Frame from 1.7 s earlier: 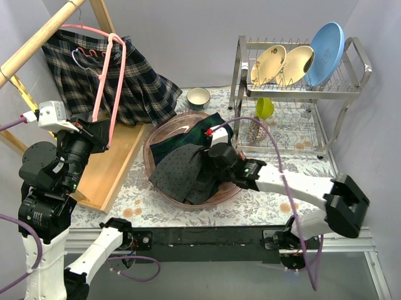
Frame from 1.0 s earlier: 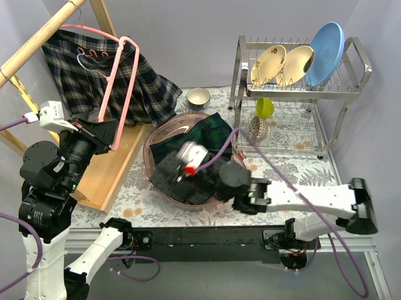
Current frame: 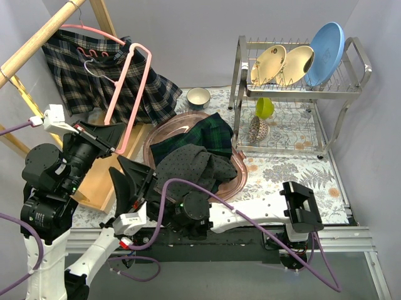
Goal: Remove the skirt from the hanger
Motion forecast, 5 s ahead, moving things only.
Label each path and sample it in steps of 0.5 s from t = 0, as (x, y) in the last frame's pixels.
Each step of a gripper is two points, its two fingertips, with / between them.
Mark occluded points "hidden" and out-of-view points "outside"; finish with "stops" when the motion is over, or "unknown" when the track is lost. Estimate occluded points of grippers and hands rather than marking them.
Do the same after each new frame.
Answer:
pink straight-bar hanger: (127, 96) (125, 97) (128, 102) (123, 102) (121, 101) (121, 101) (124, 103) (115, 117) (103, 110) (86, 89) (70, 70)
robot's left gripper: (123, 122)/(123, 121) (123, 123)/(123, 123) (124, 127)/(124, 127) (122, 124)/(122, 124) (119, 123)/(120, 123) (121, 124)/(121, 124) (125, 126)/(125, 126) (118, 129)/(128, 122) (77, 133)/(88, 142) (67, 158)/(72, 185) (44, 190)/(43, 229)
robot's right gripper: (110, 169)/(118, 158) (108, 156)/(110, 154) (116, 148)/(118, 145) (117, 161)/(121, 155) (124, 155)/(134, 142) (122, 156)/(130, 142) (115, 154)/(121, 143) (117, 144)/(117, 143) (121, 127)/(122, 126) (109, 107)/(109, 107) (97, 85)/(97, 85)

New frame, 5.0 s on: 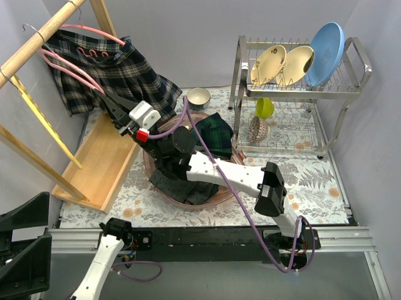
navy plaid skirt: (112, 80) (112, 80) (112, 80) (112, 80) (112, 80) (112, 80) (112, 80) (112, 80) (110, 80) (106, 79) (100, 69)
pink straight-bar hanger: (70, 70) (64, 75) (56, 78) (59, 76) (38, 65) (39, 70) (54, 77) (61, 79) (60, 79) (51, 74) (51, 73)
pink wavy-bar hanger: (86, 41) (86, 41) (86, 41) (86, 41) (86, 41) (86, 41) (86, 41) (86, 41) (85, 41) (81, 39) (79, 27)
robot's left gripper: (43, 190)/(43, 229) (55, 186)/(56, 220) (66, 178)/(70, 205) (86, 116)/(108, 114) (120, 74)/(140, 65) (122, 51)/(133, 45) (140, 39)/(154, 33) (125, 38)/(138, 31) (106, 39)/(122, 31) (103, 41)/(115, 34) (111, 39)/(112, 38)
robot's right gripper: (98, 87)/(98, 86) (90, 86)/(91, 85) (94, 110)/(102, 101) (158, 149)/(173, 124) (190, 169)/(203, 146) (192, 170)/(205, 148) (192, 171)/(205, 149) (195, 171)/(208, 149) (192, 172)/(205, 150) (190, 172)/(204, 151) (189, 171)/(202, 150)

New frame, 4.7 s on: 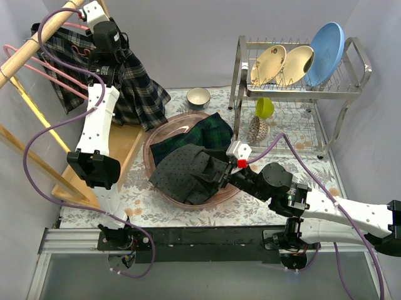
navy plaid skirt: (104, 78) (102, 69) (111, 75) (122, 86) (125, 100) (133, 114) (151, 121) (164, 131) (170, 136) (174, 130) (166, 132)
pink straight-bar hanger: (48, 73) (55, 73) (59, 76) (58, 79) (56, 77) (57, 77) (59, 78) stops
pink wavy-bar hanger: (80, 39) (81, 26) (92, 26) (103, 29) (110, 43) (123, 57) (146, 70) (166, 92) (170, 99) (168, 89) (159, 85)
robot's left gripper: (108, 40)/(115, 36) (113, 38)/(114, 37) (116, 35)/(117, 35) (122, 42)/(123, 41) (124, 56)/(125, 55) (138, 79)/(139, 78) (148, 99)/(148, 99) (156, 131)/(156, 131) (156, 140)/(156, 141) (149, 132)/(150, 132) (139, 123)/(140, 124)
robot's right gripper: (190, 172)/(204, 151) (188, 171)/(202, 150) (188, 170)/(202, 149) (192, 169)/(206, 148) (195, 169)/(209, 150) (199, 160)/(213, 142) (203, 115)/(224, 103) (192, 87)/(221, 76) (199, 75)/(213, 68) (221, 51)/(221, 51) (208, 53)/(208, 53)

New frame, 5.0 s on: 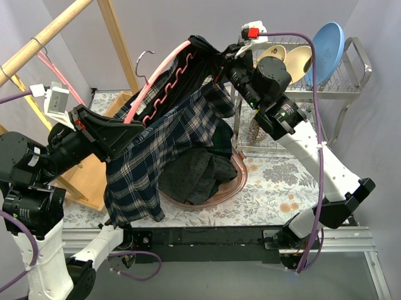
navy plaid skirt: (167, 131) (160, 136) (181, 135) (193, 142) (193, 142) (193, 142) (192, 140) (191, 134) (191, 137) (196, 132) (199, 135)
pink wavy-bar hanger: (159, 85) (157, 86) (174, 105) (186, 129) (185, 129) (184, 128) (180, 122) (175, 99) (152, 69) (133, 60) (122, 62)
robot's left gripper: (140, 123)/(141, 124) (140, 126)/(140, 127) (151, 131)/(153, 135) (160, 125)/(165, 135) (156, 134)/(165, 141) (161, 140)/(167, 145) (158, 136)/(158, 136) (147, 139)/(147, 139) (110, 65)/(110, 65) (84, 56)/(84, 56) (88, 59)/(88, 59)
robot's right gripper: (209, 53)/(209, 53) (201, 59)/(201, 59) (202, 60)/(202, 60) (197, 66)/(197, 66) (198, 66)/(198, 66) (197, 67)/(197, 67) (197, 58)/(197, 58) (209, 42)/(209, 42) (197, 71)/(197, 71) (212, 51)/(212, 50) (215, 9)/(215, 9)

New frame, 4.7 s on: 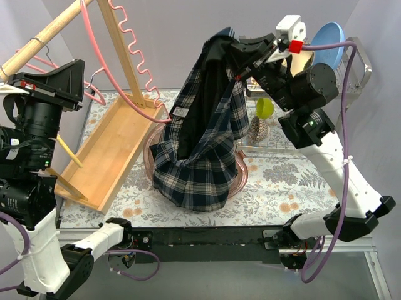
navy plaid skirt: (200, 129) (198, 141) (198, 153) (196, 155) (191, 159) (189, 162) stops
pink wavy-bar hanger: (124, 62) (120, 62) (117, 62) (121, 66) (123, 69) (127, 73) (129, 77) (130, 82) (130, 82) (129, 74) (116, 57)
robot's left gripper: (80, 57)/(80, 57) (88, 60)/(88, 60) (80, 57)/(80, 57) (92, 63)/(92, 63) (94, 67)/(94, 67) (99, 70)/(99, 70) (102, 76)/(102, 76) (102, 80)/(102, 80) (100, 77)/(100, 77) (85, 84)/(103, 74) (41, 104)/(59, 113)
robot's right gripper: (218, 36)/(218, 36) (210, 46)/(210, 46) (186, 148)/(186, 148) (174, 181)/(177, 179) (170, 163)/(180, 156) (187, 145)/(192, 142) (189, 159)/(199, 155) (165, 150)/(181, 130) (157, 143)/(162, 136) (159, 131)/(160, 130) (146, 114)/(147, 112)

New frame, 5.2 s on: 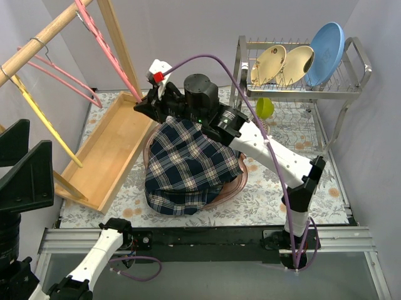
pink wavy-bar hanger: (107, 49) (133, 85) (114, 70) (109, 74) (117, 63) (120, 46) (117, 48) (105, 62) (98, 54) (78, 50) (81, 58)
robot's left gripper: (24, 115)/(42, 134) (16, 117)/(38, 133) (20, 115)/(40, 131) (65, 91)/(89, 93) (124, 78)/(136, 75) (136, 85)/(144, 83) (145, 84)/(146, 84) (139, 75)/(140, 74) (130, 60)/(131, 59) (111, 54)/(112, 53) (114, 60)/(115, 60)
robot's right gripper: (135, 106)/(136, 105) (151, 129)/(152, 128) (130, 109)/(131, 108) (128, 118)/(128, 117) (137, 102)/(138, 101) (138, 101)/(139, 100) (137, 104)/(139, 101) (158, 132)/(170, 113) (187, 135)/(200, 114) (202, 130)/(217, 109) (203, 130)/(218, 109)

